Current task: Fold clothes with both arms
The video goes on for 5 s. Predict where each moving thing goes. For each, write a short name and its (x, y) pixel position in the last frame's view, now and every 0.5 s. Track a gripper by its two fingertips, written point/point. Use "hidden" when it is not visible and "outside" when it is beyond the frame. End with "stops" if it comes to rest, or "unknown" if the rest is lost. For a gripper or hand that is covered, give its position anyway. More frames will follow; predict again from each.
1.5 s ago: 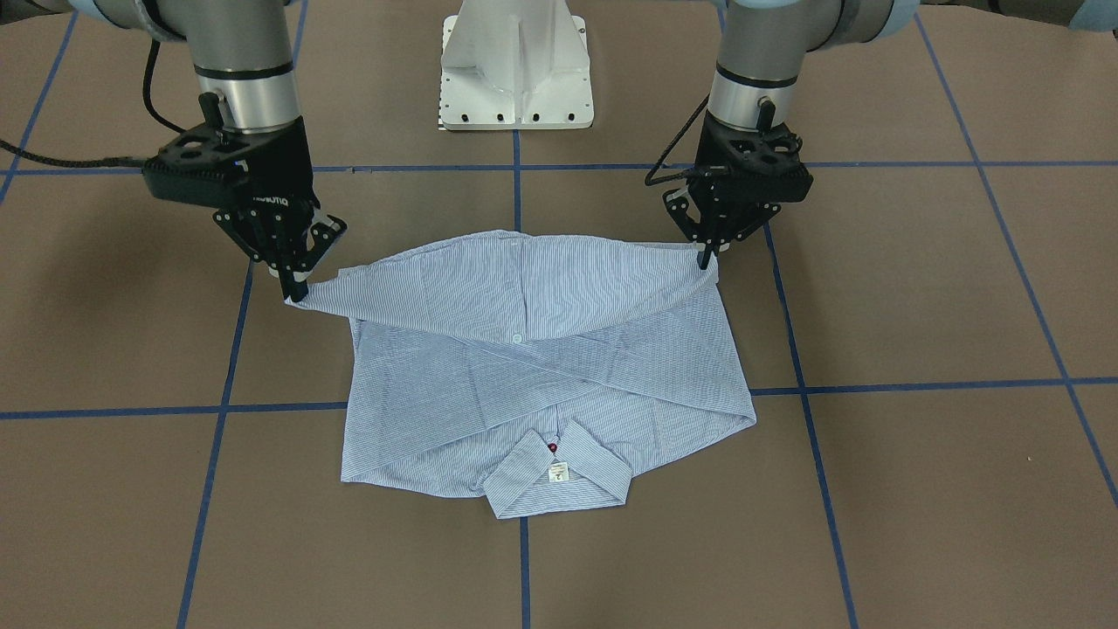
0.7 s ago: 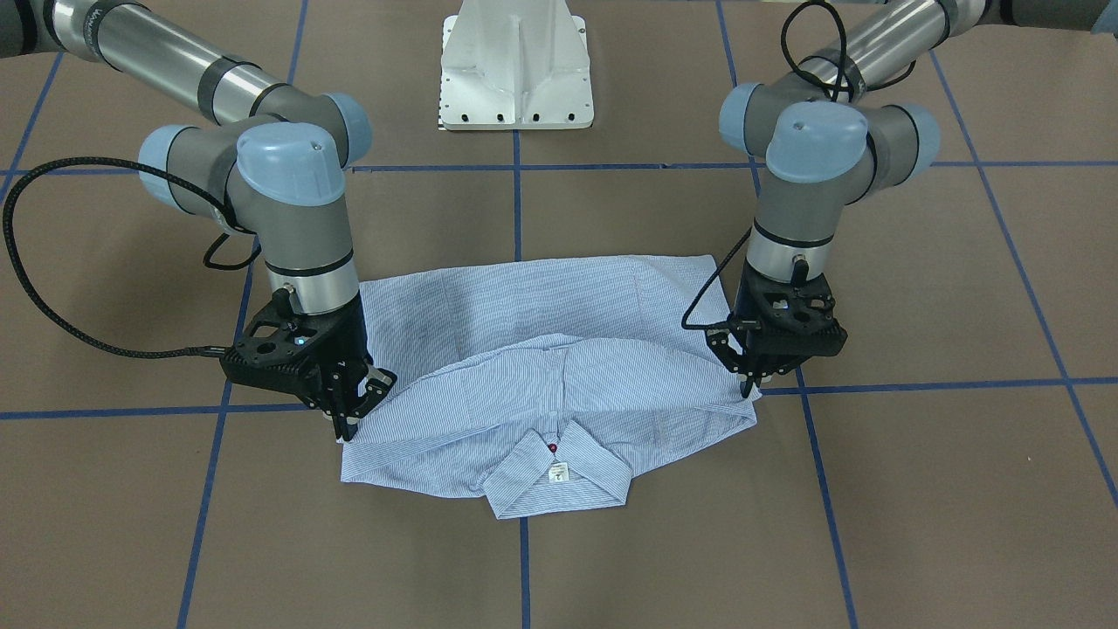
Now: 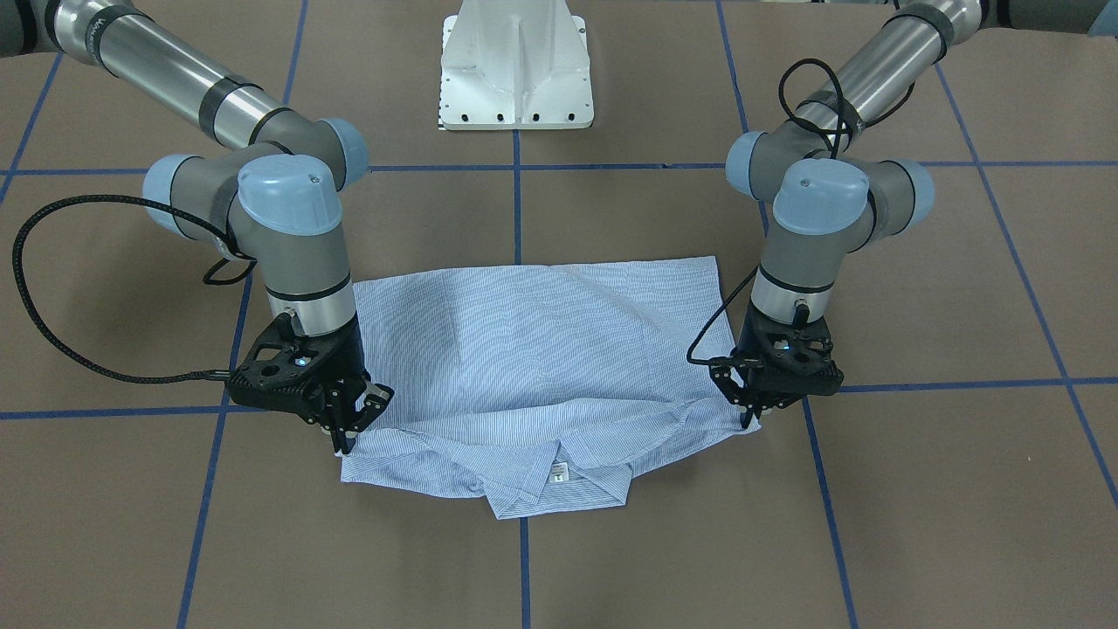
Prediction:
light blue striped shirt: (545, 377) (545, 379) (545, 381) (545, 383) (546, 383) (546, 383) (547, 383) (584, 405) (620, 431) (640, 454) (641, 455)
robot's left gripper: (750, 425)/(745, 424) (761, 403)/(712, 389) (768, 321)/(706, 300) (733, 276)/(680, 256) (728, 278)/(679, 260) (703, 275)/(682, 267) (699, 270)/(698, 270) (764, 317)/(763, 317) (833, 450)/(832, 450) (844, 561)/(841, 560) (843, 524)/(812, 514)
robot's right gripper: (348, 448)/(346, 448) (377, 435)/(331, 431) (363, 401)/(288, 402) (356, 399)/(282, 399) (356, 398)/(281, 399) (357, 397)/(283, 398) (359, 396)/(284, 397) (359, 396)/(285, 397) (361, 393)/(287, 395) (368, 387)/(294, 389) (391, 372)/(321, 368)

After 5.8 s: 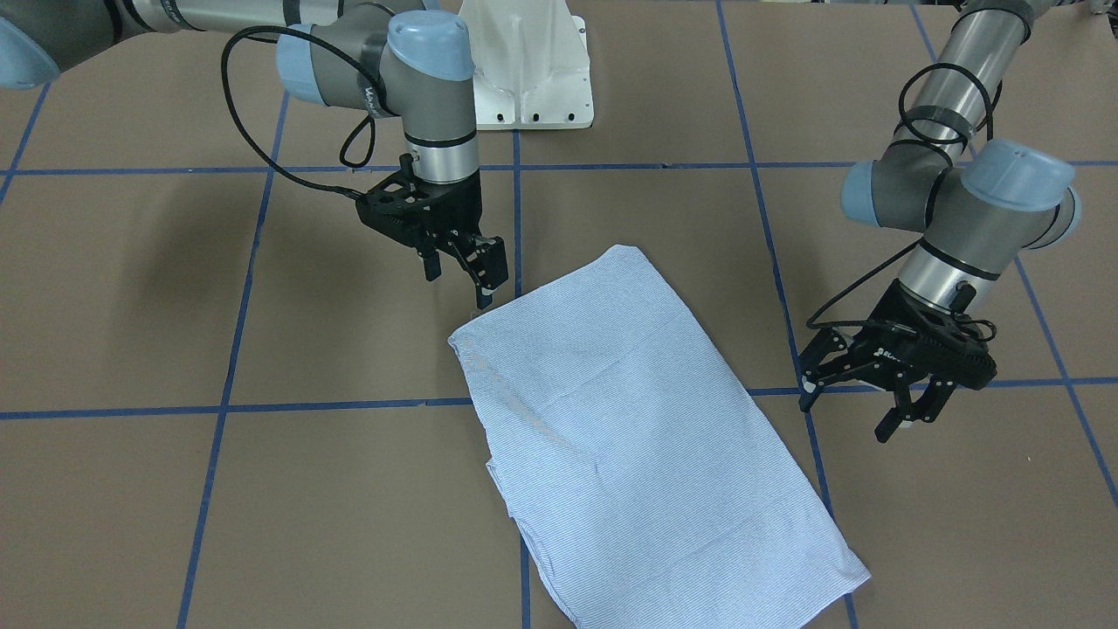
robot's left gripper: (875, 439)/(804, 411) (881, 415)/(811, 388) (882, 414)/(812, 388) (882, 415)/(813, 389) (883, 416)/(814, 390) (883, 416)/(814, 390) (879, 412)/(810, 385) (828, 349)/(767, 322) (723, 296)/(677, 283) (674, 276)/(647, 271) (650, 257)/(624, 251)
robot's right gripper: (482, 306)/(435, 280) (514, 326)/(471, 301) (513, 330)/(477, 310) (507, 336)/(473, 316) (502, 338)/(479, 324) (501, 336)/(491, 330) (496, 337)/(494, 336) (503, 331)/(501, 330) stops

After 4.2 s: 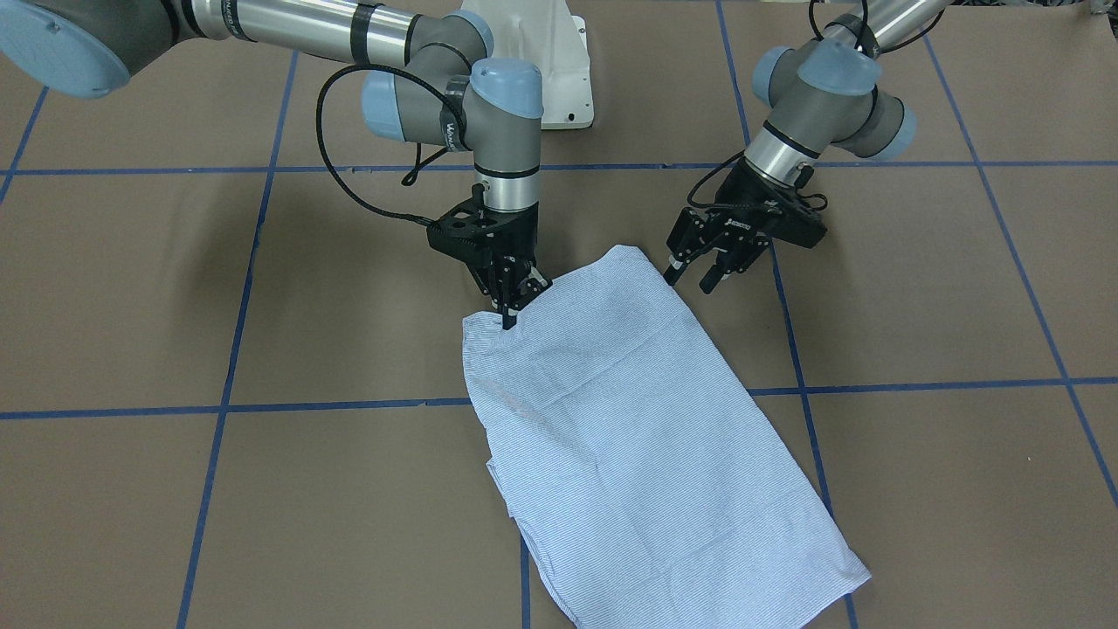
light blue striped shirt: (645, 454) (645, 454) (645, 454) (642, 451) (628, 434) (608, 403) (572, 334) (537, 266) (534, 269) (541, 292) (547, 314)
robot's left gripper: (704, 291)/(667, 282) (663, 267)/(636, 262) (647, 255)/(620, 250) (639, 255)/(618, 251) (623, 248)/(622, 248) (601, 193)/(600, 192) (606, 102)/(606, 101) (610, 66)/(609, 65) (597, 153)/(596, 153) (623, 225)/(622, 225) (640, 298)/(639, 298)
robot's right gripper: (507, 327)/(505, 326) (507, 328)/(505, 327) (508, 326)/(506, 325) (507, 325)/(506, 324) (498, 324)/(497, 323) (478, 260)/(476, 259) (458, 123)/(456, 122) (431, 104)/(429, 103) (464, 190)/(462, 190) (483, 289)/(481, 288) (504, 353)/(502, 352)

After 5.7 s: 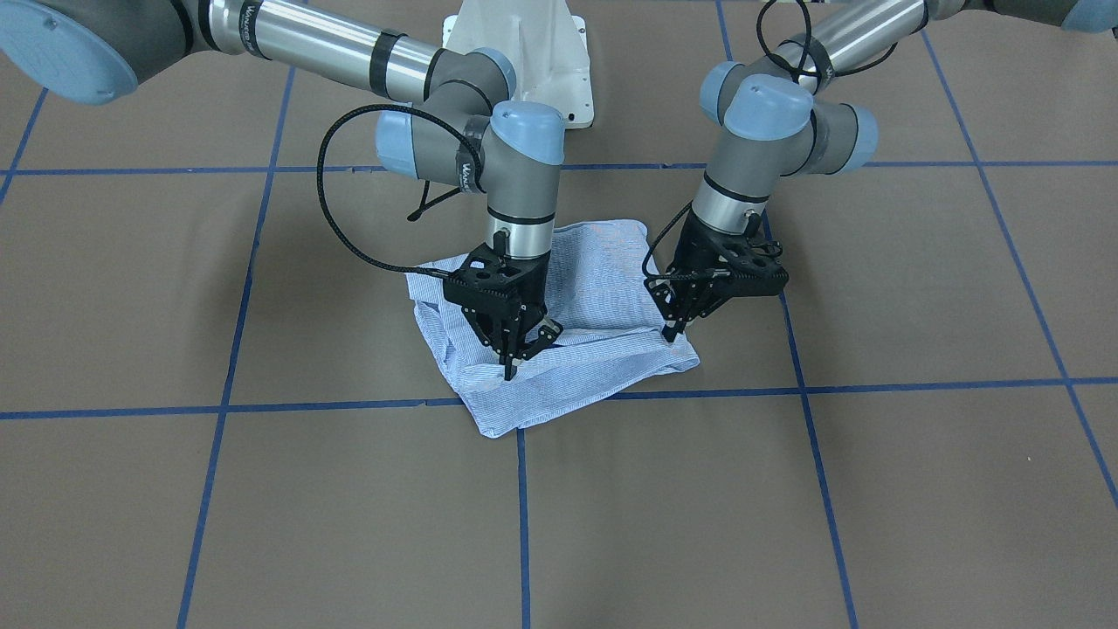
robot's left gripper: (670, 339)/(669, 339) (677, 347)/(675, 347) (728, 350)/(676, 341) (787, 359)/(720, 342) (800, 353)/(733, 335) (804, 350)/(737, 331) (841, 320)/(773, 298) (1011, 309)/(930, 280) outside/(1108, 243) outside outside
robot's right gripper: (507, 377)/(505, 376) (526, 383)/(511, 378) (572, 380)/(514, 369) (574, 362)/(512, 361) (574, 401)/(516, 403) (590, 423)/(521, 424) (428, 378)/(346, 377) (87, 291)/outside outside outside outside

